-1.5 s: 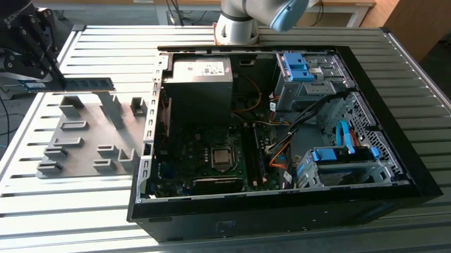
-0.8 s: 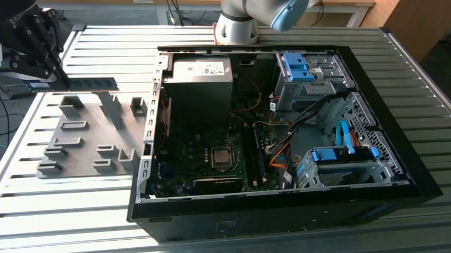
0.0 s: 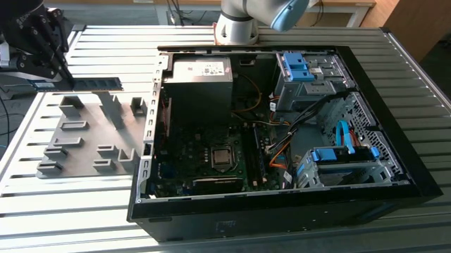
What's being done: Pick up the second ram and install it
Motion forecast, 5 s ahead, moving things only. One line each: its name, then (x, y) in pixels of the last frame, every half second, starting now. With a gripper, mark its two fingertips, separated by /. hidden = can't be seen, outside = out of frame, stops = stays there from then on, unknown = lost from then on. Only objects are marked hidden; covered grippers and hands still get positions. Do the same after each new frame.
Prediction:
blue RAM stick: (75, 85) (78, 85) (82, 85) (85, 84) (89, 84) (92, 84) (96, 84) (100, 84) (104, 84) (108, 84) (111, 84)
gripper: (71, 87)/(70, 89) (75, 87)/(74, 88) (78, 87)/(77, 88) (80, 86)/(80, 88) (84, 86)/(83, 88) (88, 86)/(87, 88) (92, 86)/(91, 88) (96, 86)/(95, 88) (100, 86)/(99, 88) (103, 86)/(103, 88) (105, 86)/(105, 88)

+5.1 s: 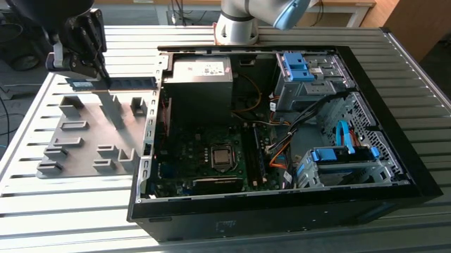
blue RAM stick: (111, 84) (113, 84) (114, 84) (115, 84) (116, 84) (117, 84) (119, 84) (120, 84) stops
gripper: (106, 86)/(105, 88) (108, 86)/(107, 88) (108, 86)/(108, 88) (110, 86)/(109, 88) (111, 86)/(110, 88) (112, 86)/(111, 88) (113, 86)/(112, 88) (114, 86)/(113, 88) stops

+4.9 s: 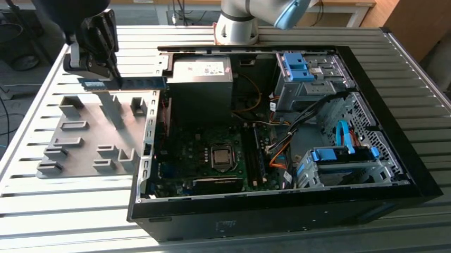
blue RAM stick: (123, 84) (124, 84) (125, 84) (126, 84) (128, 84) (129, 84) (130, 84) (131, 84) (132, 84) stops
gripper: (117, 86)/(116, 88) (118, 86)/(118, 88) (119, 86)/(119, 88) (121, 86)/(120, 88) (122, 86)/(121, 88) (123, 86)/(122, 88) (124, 86)/(123, 88) (125, 86)/(125, 88) stops

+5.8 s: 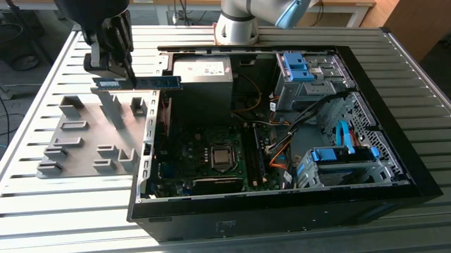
blue RAM stick: (137, 84) (138, 84) (140, 83) (142, 83) (143, 83) (145, 83) (146, 83) (148, 83) (150, 83) (152, 83) (154, 83)
gripper: (131, 86)/(130, 88) (132, 86)/(132, 88) (134, 86)/(133, 88) (135, 86)/(135, 88) (137, 86)/(137, 88) (139, 86)/(138, 88) (140, 86)/(140, 87) (142, 86)/(141, 87) (144, 86)/(144, 87) stops

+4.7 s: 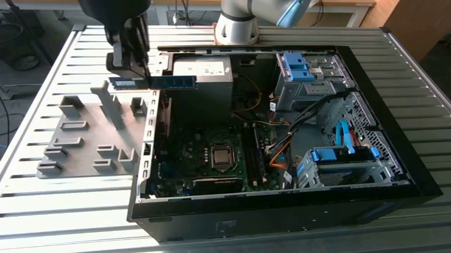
blue RAM stick: (153, 83) (154, 83) (156, 83) (157, 83) (159, 83) (160, 83) (162, 83) (163, 83) (164, 83) stops
gripper: (146, 86)/(146, 87) (147, 85)/(147, 87) (149, 85)/(149, 87) (150, 85)/(150, 87) (152, 85)/(151, 87) (153, 85)/(153, 87) (155, 85)/(154, 87) (156, 85)/(156, 87) (157, 85)/(157, 87) stops

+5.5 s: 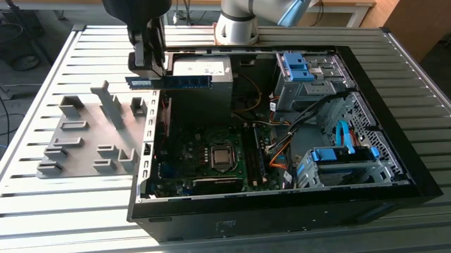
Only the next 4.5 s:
blue RAM stick: (168, 83) (170, 83) (171, 83) (173, 82) (174, 82) (175, 82) (177, 82) (179, 82) stops
gripper: (161, 85)/(161, 87) (162, 85)/(162, 87) (164, 85)/(163, 87) (165, 85)/(165, 87) (166, 85)/(166, 87) (168, 85)/(167, 87) (169, 85)/(169, 87) (170, 85)/(170, 87) stops

